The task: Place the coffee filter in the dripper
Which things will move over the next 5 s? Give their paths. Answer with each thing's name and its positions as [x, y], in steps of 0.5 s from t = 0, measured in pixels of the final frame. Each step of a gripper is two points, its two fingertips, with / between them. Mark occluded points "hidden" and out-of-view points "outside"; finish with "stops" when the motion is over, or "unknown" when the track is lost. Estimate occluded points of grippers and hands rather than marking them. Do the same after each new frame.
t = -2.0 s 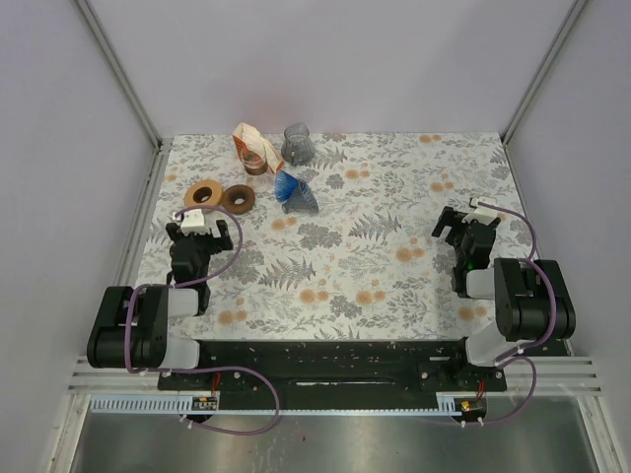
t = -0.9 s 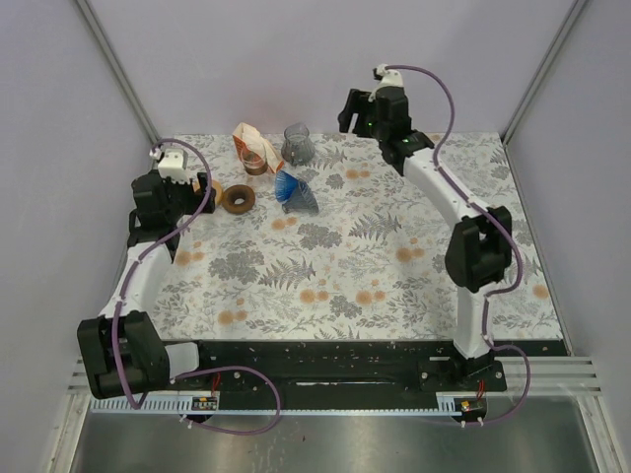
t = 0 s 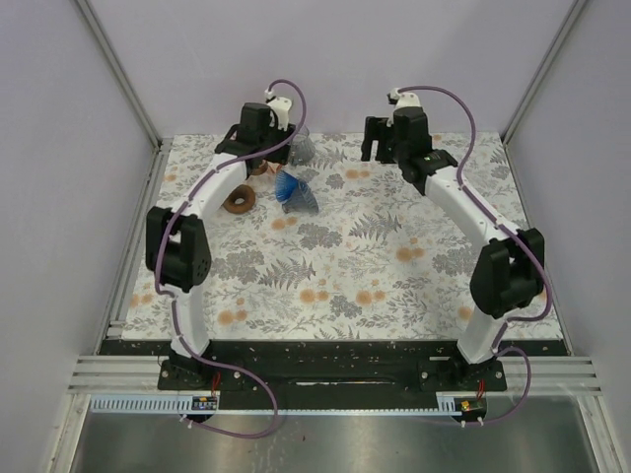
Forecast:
glass carafe with handle: [298, 145] [298, 145] [299, 146] [306, 144] [318, 175] [329, 230] [336, 254] stops
robot's left gripper: [274, 148]/[289, 153] [284, 151]/[298, 155] [286, 157]/[297, 160] [294, 159]/[297, 160] [311, 137]/[314, 139] [322, 228]/[325, 231] [314, 259]/[315, 262] [311, 252]/[317, 266] [299, 232]/[312, 260] [226, 192]/[253, 209] [193, 182]/[224, 183]
robot's right gripper: [363, 148]/[392, 147] [387, 166]/[418, 164] [395, 165]/[428, 161] [399, 163]/[433, 158] [409, 160]/[446, 157] [420, 164]/[458, 163] [409, 179]/[445, 176] [413, 181]/[449, 178] [411, 184]/[448, 180] [403, 197]/[439, 193] [403, 199]/[438, 196]

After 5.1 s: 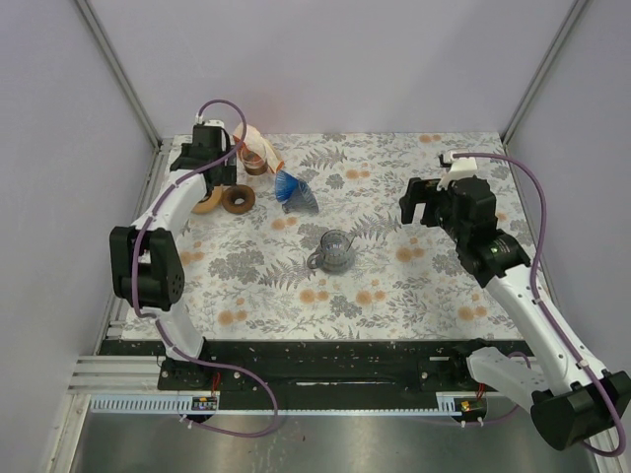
dark wooden ring: [238, 199] [238, 199] [238, 199] [238, 203] [237, 204] [261, 207] [310, 225] [338, 241] stops
robot's left gripper: [196, 179]/[224, 179] [217, 196]/[237, 193] [223, 212]/[240, 204] [224, 210]/[233, 206] [221, 213]/[230, 208] [244, 208]/[255, 207] [306, 215]/[316, 221] [327, 232]/[335, 239] [327, 231]/[335, 238] [322, 225]/[339, 240] [289, 176]/[313, 187]
robot's right gripper: [401, 200]/[437, 197] [399, 200]/[434, 197] [400, 200]/[435, 197] [399, 201]/[434, 198] [396, 201]/[430, 197] [355, 207]/[379, 196] [349, 216]/[375, 207] [384, 219]/[410, 222] stops

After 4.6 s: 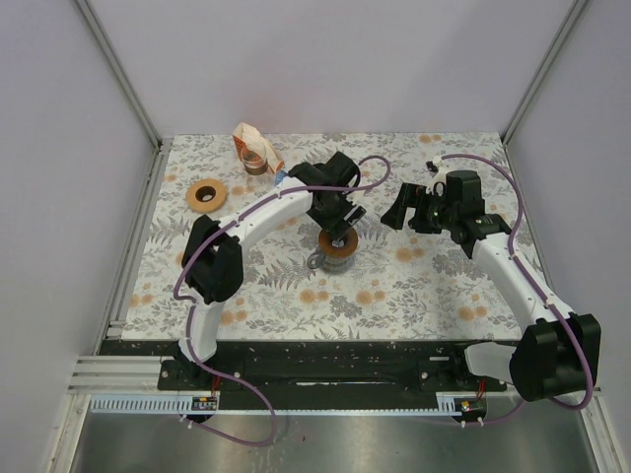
clear ribbed dripper: hidden hidden [301, 198] [306, 201] [312, 204] [317, 204] [322, 193] [331, 191] [340, 215] [341, 221] [339, 225]
blue ribbed dripper: [289, 186] [289, 186] [289, 186] [288, 191] [289, 196] [294, 202] [301, 205] [301, 205] [299, 203] [294, 201] [292, 198]
robot's left gripper: [321, 223]/[339, 239] [278, 168]/[304, 176] [288, 185]/[306, 189] [295, 191]/[299, 192] [303, 193]/[303, 193] [306, 192]/[306, 192] [309, 183]/[310, 183] [319, 178]/[319, 178] [332, 207]/[332, 207] [332, 209]/[332, 209] [331, 212]/[332, 212]
robot's right gripper: [382, 219]/[408, 222] [382, 219]/[408, 222] [383, 219]/[410, 221] [383, 219]/[410, 221] [383, 219]/[410, 221] [384, 218]/[410, 220] [384, 219]/[410, 222] [368, 197]/[391, 196] [346, 210]/[360, 209] [353, 209]/[353, 209] [353, 211]/[353, 211]

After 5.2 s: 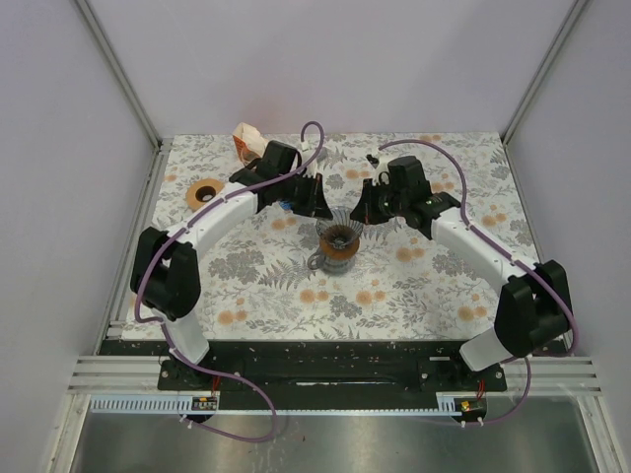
orange and cream filter pack: [257, 147] [257, 147] [257, 147] [257, 147] [257, 147] [257, 147] [257, 147] [258, 147] [259, 146] [252, 134] [257, 122]
robot's left gripper: [331, 217]/[331, 217] [329, 219]/[329, 219] [329, 220]/[329, 220] [328, 219]/[331, 220] [322, 209]/[337, 217] [268, 150]/[291, 151] [229, 139]/[247, 131] [228, 141]/[239, 135] [233, 139]/[233, 139] [228, 131]/[228, 131] [228, 87]/[228, 87]
robot's right gripper: [353, 216]/[353, 216] [351, 216]/[351, 216] [350, 218]/[350, 218] [350, 219]/[350, 219] [349, 223]/[357, 221] [342, 209]/[364, 202] [351, 203]/[377, 195] [353, 203]/[381, 194] [354, 203]/[382, 192] [354, 203]/[382, 192] [360, 201]/[389, 191]

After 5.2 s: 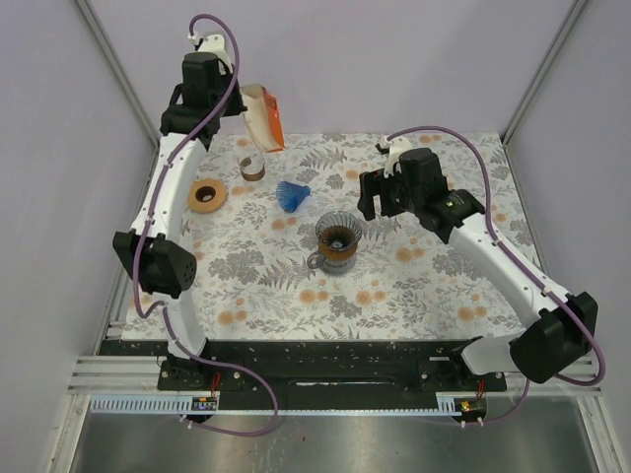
orange and cream filter pack: [262, 117] [253, 209] [261, 233] [264, 248] stops
robot's left gripper: [238, 97]/[238, 97] [235, 196]/[235, 196] [241, 223]/[241, 223] [244, 228]/[247, 227] [231, 220]/[254, 216] [194, 204]/[224, 199] [188, 210]/[217, 204] [189, 213]/[217, 206] stops
robot's right gripper: [359, 205]/[387, 195] [349, 207]/[373, 196] [313, 223]/[332, 210] [293, 243]/[310, 229] [278, 242]/[288, 233] [261, 242]/[265, 237] [256, 239]/[260, 234] [256, 238]/[259, 234] [252, 241]/[257, 235] [250, 241]/[254, 236] [253, 240]/[253, 240]

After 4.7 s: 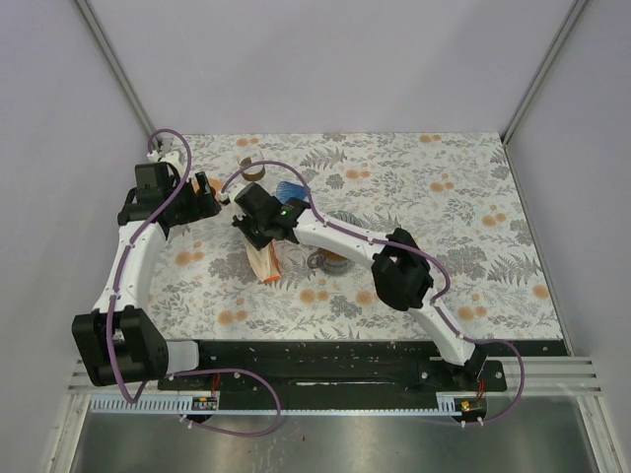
white paper coffee filter: hidden [256, 243] [256, 239] [291, 205] [350, 200] hidden [360, 206] [351, 204] [336, 204] [331, 199] [336, 197]
robot's left gripper: [192, 215]/[219, 207] [193, 215]/[219, 207] [194, 215]/[220, 207] [202, 197]/[228, 193] [281, 163]/[312, 184] [339, 178]/[366, 209] [332, 180]/[360, 201] [338, 195]/[339, 196] [323, 197]/[323, 197] [316, 196]/[316, 196] [316, 207]/[320, 208]
robot's right gripper: [253, 241]/[253, 241] [252, 232]/[252, 232] [252, 225]/[252, 225] [282, 190]/[282, 190] [357, 188]/[357, 188] [372, 191]/[372, 191] [368, 189]/[368, 189] [362, 189]/[362, 189] [346, 201]/[355, 200] [333, 204]/[339, 202] [351, 194]/[351, 194]

